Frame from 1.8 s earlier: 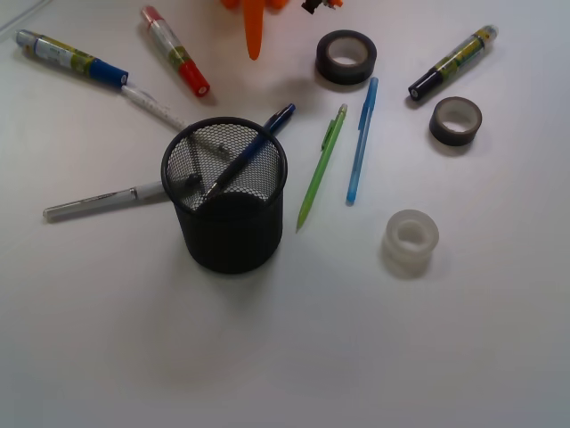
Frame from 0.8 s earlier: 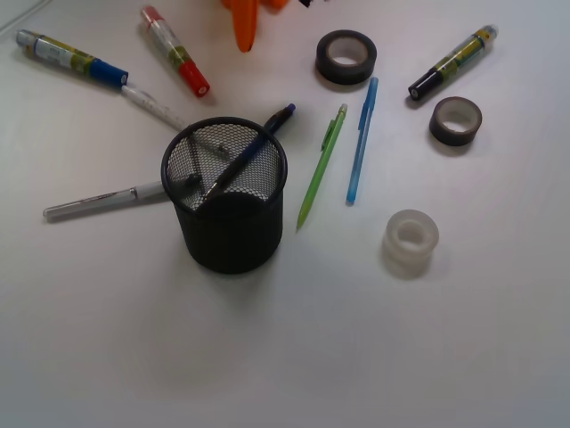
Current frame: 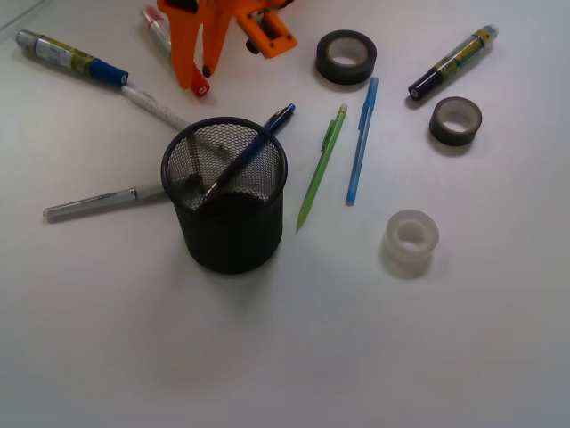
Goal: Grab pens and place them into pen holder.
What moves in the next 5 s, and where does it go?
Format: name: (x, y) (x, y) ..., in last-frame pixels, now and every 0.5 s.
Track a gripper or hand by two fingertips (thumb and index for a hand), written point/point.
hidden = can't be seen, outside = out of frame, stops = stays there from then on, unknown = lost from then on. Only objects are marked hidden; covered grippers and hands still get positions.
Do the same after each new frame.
white pen: (176, 121) (165, 107) (154, 93) (142, 79) (147, 25) (216, 81) (223, 150) (209, 177) (210, 176) (210, 176) (220, 189)
black mesh pen holder: (226, 195) (226, 195) (226, 195) (226, 195) (226, 195) (226, 195) (226, 195) (226, 195) (226, 195) (226, 195) (234, 209)
gripper: (205, 78)/(191, 85) (203, 115)/(188, 125) (190, 126)/(179, 132) (153, 84)/(147, 85) outside (224, 72)/(214, 70) (259, 140)/(213, 134) (244, 89)/(202, 88) (298, 56)/(267, 54) (308, 108)/(279, 104) (292, 141)/(267, 138)

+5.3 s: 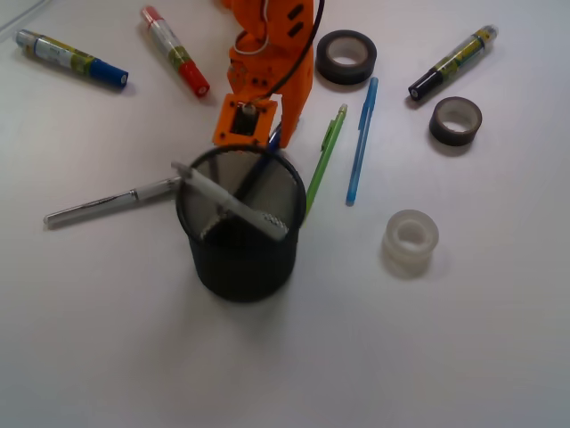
dark blue pen: (255, 170) (224, 129) (160, 37) (213, 115) (206, 232) (221, 220) stops
green mechanical pencil: (322, 167) (322, 167) (322, 167) (322, 167) (322, 167) (322, 167) (322, 167) (322, 167) (323, 150) (324, 131) (297, 90)
gripper: (281, 146)/(273, 146) (251, 101)/(243, 100) (180, 69)/(167, 67) (258, 148)/(245, 147) (270, 181)/(232, 175) (307, 106)/(277, 110) (346, 111)/(321, 116) (350, 135)/(326, 139) (339, 149)/(328, 151) (327, 119)/(322, 120) (334, 70)/(328, 71)

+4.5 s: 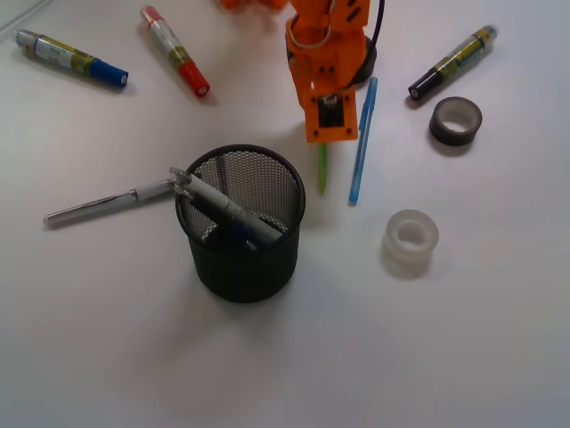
green mechanical pencil: (324, 131) (297, 90) (269, 49) (252, 168) (240, 238) (235, 235) (230, 233) stops
light blue pen: (363, 141) (363, 141) (363, 141) (363, 141) (363, 141) (363, 141) (363, 141) (364, 141) (365, 142) (360, 102) (322, 74)
large black tape roll: (346, 57) (346, 56) (346, 54) (346, 54) (346, 54) (346, 54) (346, 54) (344, 53) (342, 52) (333, 32) (330, 27)
gripper: (327, 119)/(322, 120) (334, 70)/(328, 71) (261, 100)/(250, 98) (245, 174)/(234, 172) (260, 178)/(214, 172) (314, 112)/(276, 116) (363, 112)/(334, 121) (368, 135)/(340, 143) (362, 142)/(355, 144) (356, 107)/(351, 108) (369, 69)/(363, 70)

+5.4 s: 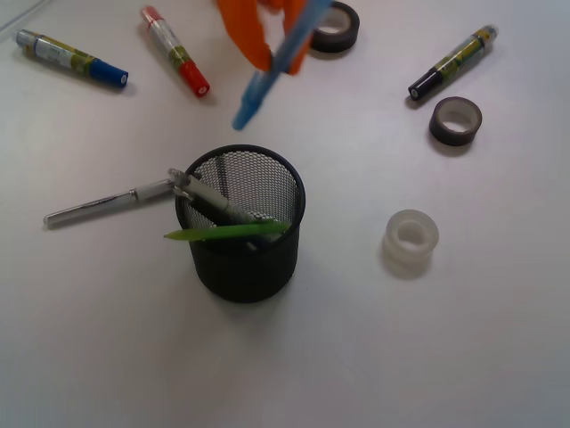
light blue pen: (285, 55) (281, 112) (276, 169) (272, 226) stops
silver gel pen: (123, 200) (123, 200) (123, 200) (123, 200) (123, 200) (123, 200) (123, 200) (132, 181) (164, 161) stops
human hand on the right: outside outside outside outside outside outside (307, 55)/(285, 83) (182, 160)/(170, 160) outside outside outside
gripper: (284, 81)/(275, 80) (274, 131)/(265, 129) (268, 144)/(236, 139) (184, 88)/(136, 76) (139, 126)/(102, 116) (123, 116)/(93, 120) (121, 121)/(89, 126) (193, 137)/(164, 145) (178, 139)/(145, 143) (208, 127)/(178, 122) (208, 146)/(183, 137)

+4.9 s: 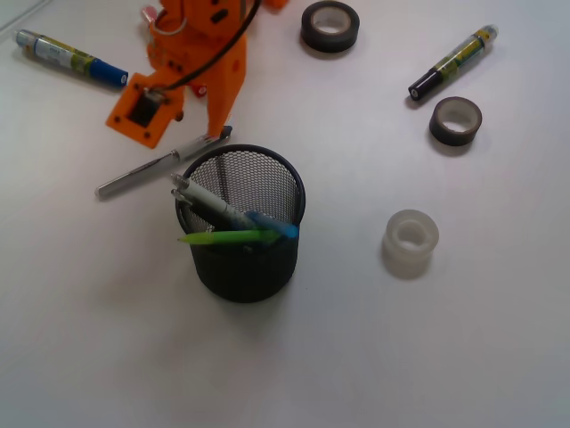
green mechanical pencil: (232, 237) (232, 237) (232, 237) (232, 237) (232, 237) (232, 237) (246, 241) (255, 240) (261, 238) (266, 236) (266, 236)
silver gel pen: (164, 161) (164, 162) (161, 160) (138, 120) (144, 52) (208, 118) (234, 211) (244, 231) (253, 232) (260, 233) (260, 233)
gripper: (213, 135)/(187, 126) (182, 175)/(159, 164) (158, 191)/(154, 188) (93, 137)/(87, 134) (141, 67)/(131, 66) (216, 113)/(205, 113) (230, 178)/(196, 174) (217, 69)/(175, 35) outside (242, 66)/(242, 66) (244, 72)/(244, 72)

